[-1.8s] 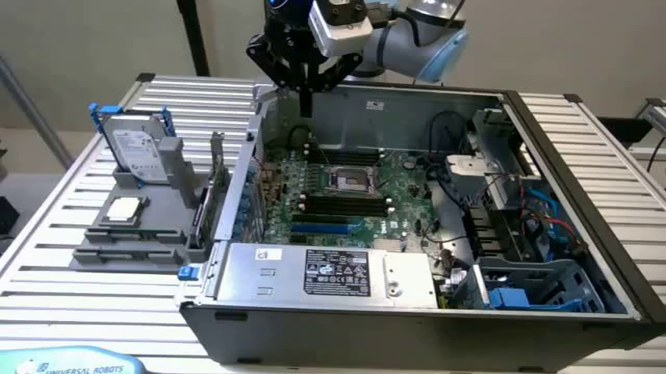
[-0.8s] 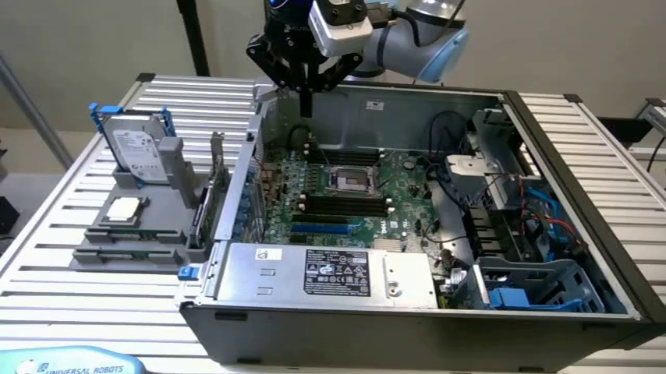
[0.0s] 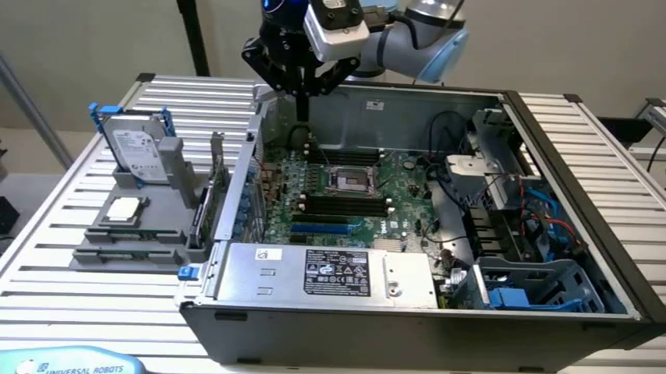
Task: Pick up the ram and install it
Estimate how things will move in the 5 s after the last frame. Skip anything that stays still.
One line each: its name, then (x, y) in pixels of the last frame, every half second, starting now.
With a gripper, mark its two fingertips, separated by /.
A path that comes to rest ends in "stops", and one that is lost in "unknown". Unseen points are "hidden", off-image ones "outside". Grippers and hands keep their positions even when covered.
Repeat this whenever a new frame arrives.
gripper: (304, 116)/(304, 116) (295, 123)/(294, 123) (276, 128)/(275, 128) (257, 131)/(256, 131) (238, 134)/(237, 134) (219, 137)/(219, 137) (201, 140)/(200, 140) (183, 145)/(182, 145) (165, 152)/(165, 152) (148, 158)/(147, 158) (129, 163)/(129, 163)

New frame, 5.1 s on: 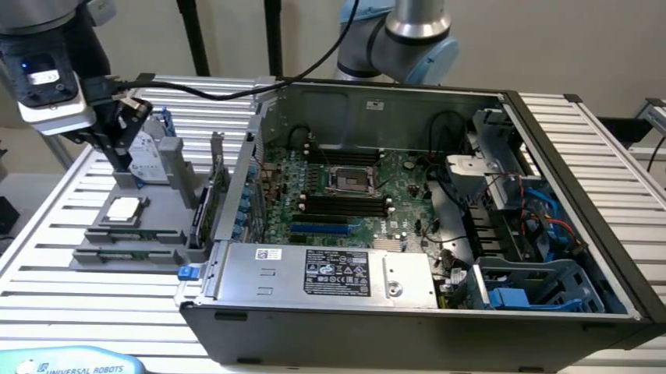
gripper: (126, 165)/(125, 165) (107, 170)/(107, 170) (94, 174)/(94, 174) stops

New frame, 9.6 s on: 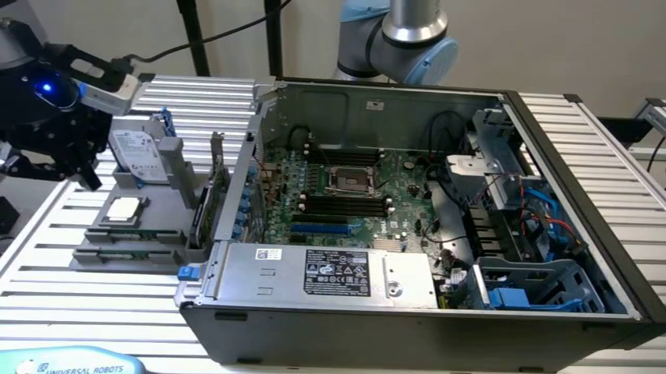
gripper: (92, 186)/(92, 186) (92, 188)/(92, 188) (93, 189)/(93, 190) (93, 191)/(93, 191) (94, 193)/(94, 193) (97, 194)/(96, 195) (99, 196)/(99, 196) (105, 199)/(105, 199) (113, 206)/(112, 208) (115, 212)/(110, 225) (117, 214)/(110, 235)

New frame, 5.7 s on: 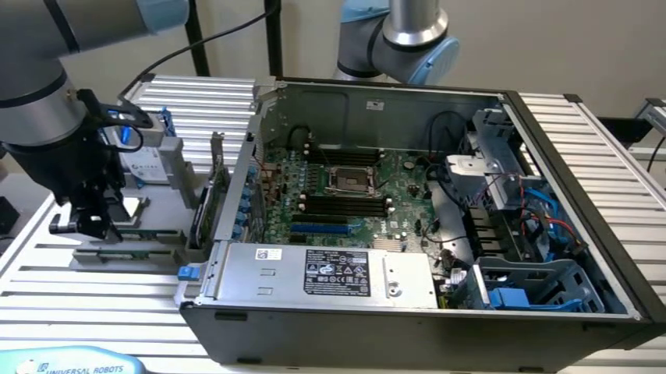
gripper: (121, 220)/(114, 241) (123, 224)/(117, 244) (126, 228)/(119, 248) (128, 232)/(122, 252) (130, 236)/(124, 256) (131, 240)/(124, 260) stops

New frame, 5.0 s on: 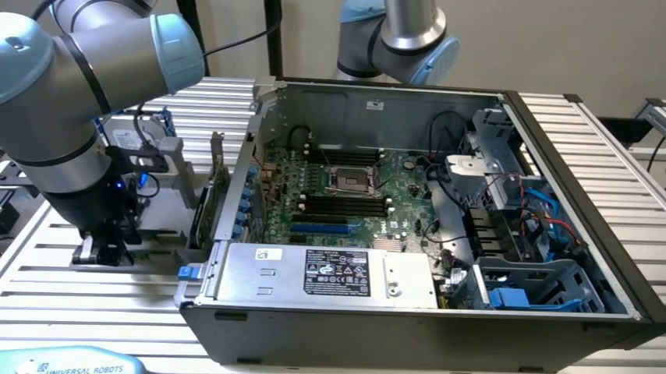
green RAM stick: (128, 256) (128, 256) (128, 256) (128, 256) (128, 256) (128, 255) (128, 255) (127, 252) (124, 248) (120, 242) (115, 234)
gripper: (133, 244)/(126, 264) (133, 247)/(128, 261) (132, 248)/(128, 261) (132, 250)/(129, 258) (131, 253)/(130, 255) (131, 253)/(130, 255) (130, 253)/(130, 255) (129, 251)/(128, 253) (127, 247)/(126, 249) (123, 241)/(122, 243) (117, 232)/(116, 234)

